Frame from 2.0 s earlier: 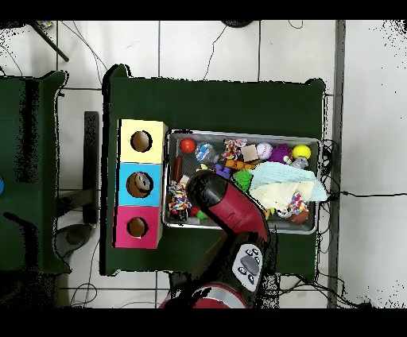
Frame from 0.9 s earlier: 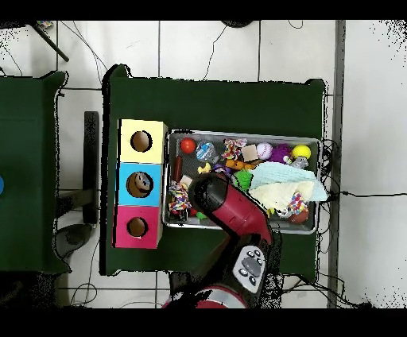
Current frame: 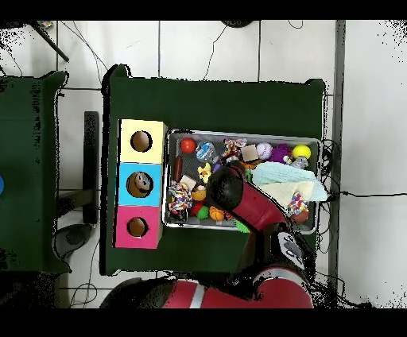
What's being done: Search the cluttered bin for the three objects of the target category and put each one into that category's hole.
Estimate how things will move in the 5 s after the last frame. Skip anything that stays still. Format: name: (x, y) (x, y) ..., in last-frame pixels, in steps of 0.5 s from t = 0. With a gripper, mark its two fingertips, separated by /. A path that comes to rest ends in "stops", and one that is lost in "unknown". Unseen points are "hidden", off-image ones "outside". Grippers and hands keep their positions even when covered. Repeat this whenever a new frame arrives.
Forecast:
gripper: (238, 157)/(243, 167) (219, 160)/(224, 170) (207, 165)/(213, 174) (201, 165)/(205, 175) (206, 168)/(209, 178) (207, 169)/(211, 180) (208, 168)/(212, 178) (209, 164)/(213, 174) (209, 163)/(214, 173) (209, 162)/(215, 172) (211, 161)/(218, 170)

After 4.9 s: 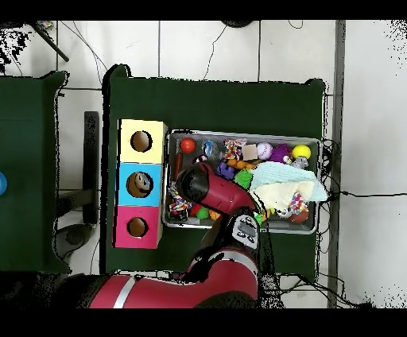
blue and silver crinkle ball: (212, 150) (212, 150) (212, 150) (209, 151) (206, 151) (206, 151) (206, 151) (205, 151) stops
gripper: (211, 161)/(218, 170) (211, 161)/(219, 169) (211, 161)/(219, 169) (205, 165)/(215, 172) (197, 164)/(207, 169) (196, 163)/(207, 167) (196, 162)/(207, 166) (191, 160)/(202, 162) stops

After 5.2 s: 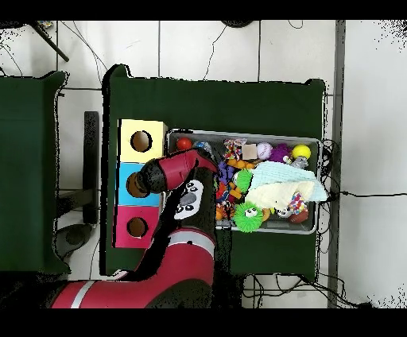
gripper: (188, 158)/(199, 161) (182, 153)/(193, 156) (180, 147)/(191, 150) (174, 144)/(186, 147) (177, 141)/(189, 145) (186, 139)/(198, 144) (192, 130)/(204, 136) (199, 127)/(211, 132) (218, 130)/(230, 135) (220, 139)/(232, 142) (204, 141)/(216, 142)

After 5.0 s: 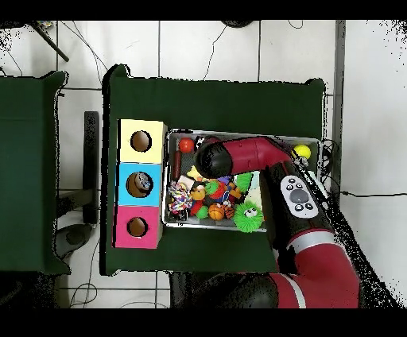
gripper: (205, 141)/(216, 142) (194, 137)/(206, 138) (187, 137)/(199, 137) (184, 145)/(196, 145) (184, 155)/(196, 155) (185, 169)/(197, 168) (191, 174)/(202, 173) (199, 168)/(211, 169) (201, 169)/(213, 170) (198, 172)/(209, 172) (193, 164)/(204, 165)

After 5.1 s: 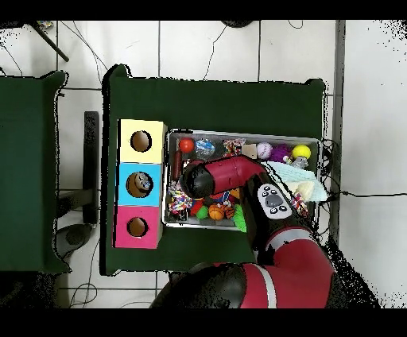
gripper: (193, 164)/(204, 164) (193, 164)/(204, 164) (194, 164)/(205, 164) (198, 163)/(201, 163) (199, 162)/(201, 162) (209, 166)/(211, 166) (215, 170)/(217, 170) (214, 169)/(216, 170) (225, 177)/(227, 177) (242, 188)/(245, 188) (242, 185)/(256, 188)

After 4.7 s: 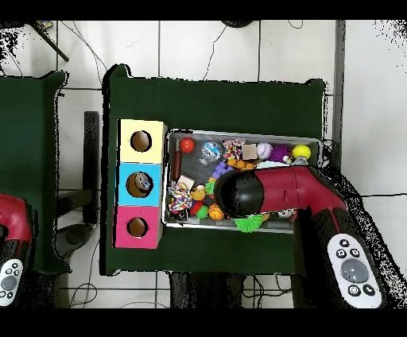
gripper: (241, 186)/(253, 188) (243, 185)/(257, 188) (242, 181)/(255, 184) (229, 164)/(241, 167) (213, 165)/(225, 166) (194, 174)/(207, 174) (182, 183)/(194, 185) (191, 172)/(201, 178) (208, 170)/(218, 177) (214, 173)/(224, 180) (226, 169)/(236, 177)

